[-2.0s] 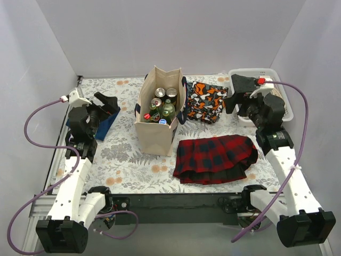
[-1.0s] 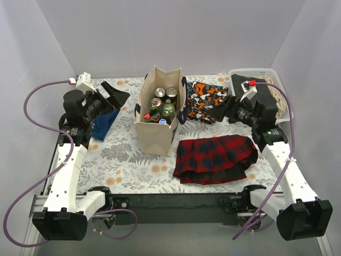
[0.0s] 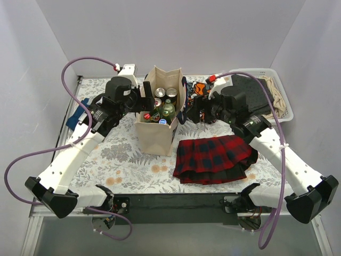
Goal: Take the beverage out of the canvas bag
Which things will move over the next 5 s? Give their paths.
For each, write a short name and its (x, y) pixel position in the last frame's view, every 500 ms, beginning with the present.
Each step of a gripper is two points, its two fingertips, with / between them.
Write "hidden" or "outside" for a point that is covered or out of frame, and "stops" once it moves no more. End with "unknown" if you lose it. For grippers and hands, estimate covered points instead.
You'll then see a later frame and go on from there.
robot's left gripper: (138, 100)/(155, 100) (143, 105)/(159, 107) (145, 112)/(160, 115) (143, 117)/(157, 119) (146, 118)/(155, 120) (147, 119)/(152, 119) (147, 118)/(152, 119) (145, 116)/(150, 116) stops
robot's right gripper: (187, 113)/(202, 107) (184, 113)/(199, 107) (182, 111)/(197, 106) (181, 113)/(196, 108) (180, 113)/(195, 109) (180, 114)/(195, 109) (181, 113)/(195, 108) (181, 114)/(195, 108) (181, 115)/(196, 110) stops

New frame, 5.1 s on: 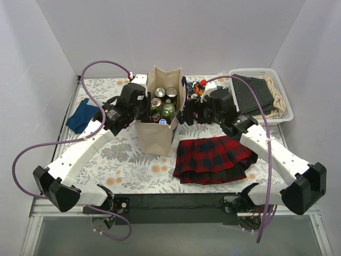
cola bottle with red cap: (150, 129) (150, 111) (144, 99) (137, 88) (125, 82) (105, 80) (121, 94) (122, 100) stops
robot's left gripper: (146, 110)/(151, 111) (144, 93)/(149, 93) (138, 74)/(144, 74) (131, 57)/(137, 57) (120, 44)/(126, 43) (96, 57)/(102, 55) (112, 73)/(116, 72) (114, 81)/(118, 80) (113, 79)/(118, 79) (115, 80)/(119, 80) (116, 78)/(120, 78)
robot's right gripper: (183, 116)/(198, 112) (183, 116)/(198, 111) (184, 115)/(200, 110) (186, 115)/(201, 110) (187, 116)/(202, 112) (189, 115)/(205, 111) (192, 116)/(208, 112) stops

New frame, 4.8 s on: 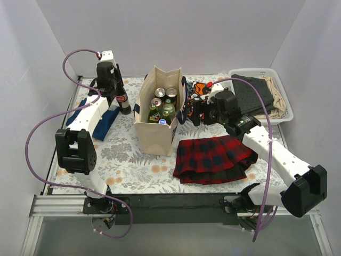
robot's left gripper: (116, 78)/(120, 78) (116, 78)/(121, 78) (112, 79)/(125, 76) (106, 61)/(122, 57) (144, 90)/(157, 89) (141, 100)/(155, 99) (143, 99)/(156, 100) (150, 111)/(162, 113) (156, 114)/(168, 116) (152, 113)/(164, 113) (152, 114)/(164, 114)
robot's right gripper: (191, 117)/(207, 113) (191, 117)/(207, 113) (192, 117)/(208, 113) (189, 110)/(203, 105) (185, 113)/(195, 110) (176, 109)/(186, 108) (172, 113)/(183, 112) (174, 123)/(181, 121) (174, 127)/(185, 123) (172, 116)/(184, 113) (175, 121)/(182, 119)

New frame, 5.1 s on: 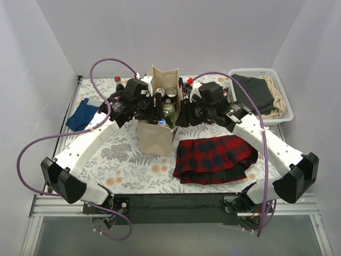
clear water bottle with blue cap: (163, 135) (163, 135) (162, 135) hidden hidden hidden hidden hidden (163, 130) (163, 127) (163, 130)
robot's left gripper: (153, 116)/(164, 116) (155, 117)/(166, 118) (156, 118)/(167, 119) (157, 120)/(167, 121) (156, 122)/(167, 123) (161, 124)/(167, 124) (162, 123)/(168, 124) (162, 121)/(168, 121) (163, 118)/(168, 119) (163, 113)/(168, 113) (162, 118)/(167, 119)
robot's right gripper: (175, 124)/(182, 122) (173, 128)/(180, 125) (172, 136)/(180, 132) (173, 145)/(180, 140) (174, 140)/(184, 134) (176, 134)/(186, 128) (176, 134)/(187, 128) (177, 134)/(188, 128) stops

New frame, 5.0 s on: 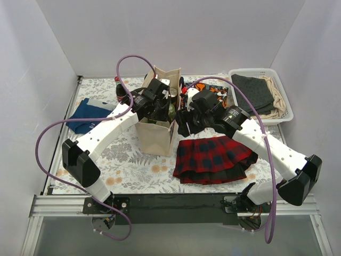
cola bottle with red cap: (123, 98) (123, 98) hidden (123, 98) (123, 98) (123, 98) (123, 98) (123, 98) (126, 95) (133, 91) (144, 91)
clear water bottle with blue cap: (163, 131) (164, 117) (164, 113) (163, 106) (158, 92) (142, 85) (131, 78) (120, 71) (117, 66) (123, 71) (122, 86)
robot's left gripper: (162, 117)/(167, 118) (163, 100)/(168, 101) (162, 95)/(168, 96) (160, 86)/(166, 87) (153, 74)/(159, 75) (138, 59)/(144, 59) (126, 49)/(133, 49) (103, 45)/(110, 44) (108, 48)/(113, 47) (113, 57)/(118, 56) (114, 61)/(119, 60)

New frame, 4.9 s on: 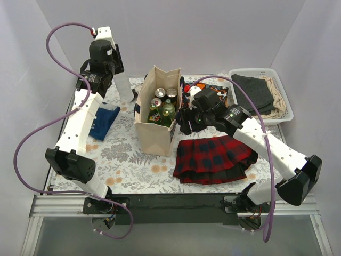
clear water bottle with blue cap: (122, 84) (124, 91) (123, 95) (123, 99) stops
robot's left gripper: (114, 62)/(119, 61) (116, 70)/(121, 69) (115, 80)/(120, 79) (116, 86)/(121, 85) (115, 85)/(120, 84) (114, 84)/(120, 82) (113, 78)/(120, 76) (121, 63)/(130, 62) (141, 69)/(149, 69) (152, 77)/(161, 78) (158, 88)/(166, 89)
robot's right gripper: (181, 130)/(192, 125) (180, 130)/(192, 125) (180, 129)/(192, 124) (180, 129)/(191, 124) (178, 127)/(190, 122) (177, 125)/(189, 120) (177, 125)/(189, 120) (175, 103)/(188, 99) (173, 103)/(185, 100) (175, 107)/(187, 105) (174, 107)/(185, 105)

